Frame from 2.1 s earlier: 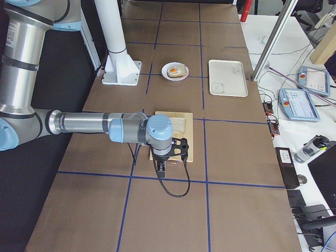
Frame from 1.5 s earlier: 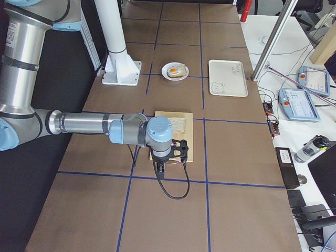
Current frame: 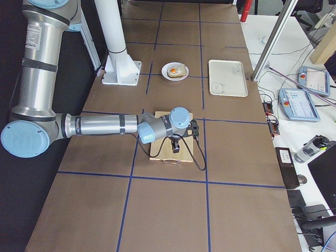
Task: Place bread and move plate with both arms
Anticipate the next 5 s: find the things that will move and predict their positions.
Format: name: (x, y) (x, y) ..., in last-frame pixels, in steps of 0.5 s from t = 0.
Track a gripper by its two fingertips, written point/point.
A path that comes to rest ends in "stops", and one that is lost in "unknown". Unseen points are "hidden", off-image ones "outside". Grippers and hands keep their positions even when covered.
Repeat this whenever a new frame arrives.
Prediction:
robot's right gripper: (171, 134)/(174, 150) (177, 127)/(178, 141) (179, 121)/(177, 134) (176, 121)/(175, 131) (176, 122)/(174, 132) (176, 124)/(175, 134) (176, 127)/(175, 133) (175, 131)/(175, 131) (175, 127)/(174, 128) (173, 117)/(173, 117) (179, 97)/(179, 97)

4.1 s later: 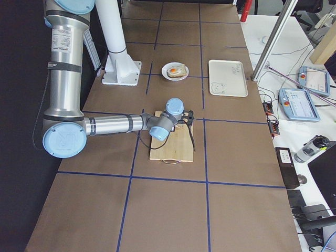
plain bread slice: (176, 121) hidden hidden (175, 65) (175, 65) (176, 66) stops
robot's right gripper: (174, 126)/(174, 126) (173, 114)/(173, 115) (180, 93)/(180, 94) (179, 72)/(179, 73) (178, 65)/(178, 66) (179, 68)/(179, 68) (178, 71)/(178, 72) (177, 72)/(177, 72) (176, 71)/(176, 71) (178, 71)/(178, 72) (179, 72)/(180, 72)

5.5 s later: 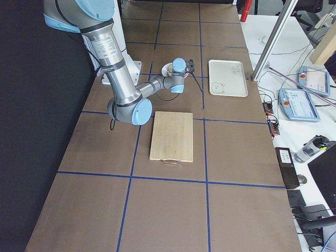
robot's left gripper: outside outside (187, 9)/(188, 12) (184, 28)/(185, 29) (179, 44)/(181, 44) (176, 53)/(179, 51) (173, 59)/(175, 57) (173, 63)/(175, 60) (173, 65)/(175, 63) (173, 66)/(175, 64) (173, 67)/(174, 66)
robot's right gripper: (178, 68)/(180, 76) (181, 67)/(183, 80) (189, 77)/(188, 90) (194, 95)/(192, 110) (196, 103)/(195, 118) stops

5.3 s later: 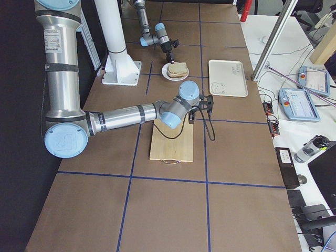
plain bread slice: (177, 68) (187, 65) (198, 63) (209, 61) (221, 67) (228, 70) stops
white plate with egg toast: (175, 71) (185, 69) (195, 67) (205, 66) (218, 71) (225, 74) stops
robot's left gripper: (173, 67)/(174, 66) (174, 66)/(174, 66) (181, 62)/(181, 62) (197, 61)/(198, 60) (212, 68)/(213, 67) (217, 70)/(218, 70) (218, 71)/(218, 70) (216, 70)/(219, 69) (213, 65)/(215, 63) (207, 53)/(210, 52) (200, 34)/(201, 37)
robot's right gripper: (194, 105)/(193, 120) (194, 105)/(193, 120) (193, 106)/(192, 121) (192, 107)/(190, 122) (192, 107)/(190, 122) (192, 107)/(191, 122) (192, 107)/(190, 122) (192, 107)/(190, 123) (192, 108)/(190, 124) (192, 115)/(192, 131) (195, 125)/(195, 142)

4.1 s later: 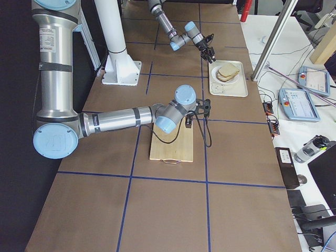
robot's left gripper: (212, 63)/(215, 61) (206, 50)/(209, 50) (199, 31)/(200, 34) (199, 6)/(197, 10) outside outside stops
robot's right gripper: (192, 109)/(190, 124) (193, 116)/(192, 132) (195, 128)/(195, 144) (191, 147)/(193, 164) (186, 153)/(188, 172) (180, 158)/(182, 177) (177, 159)/(179, 178) (174, 158)/(177, 176) stops

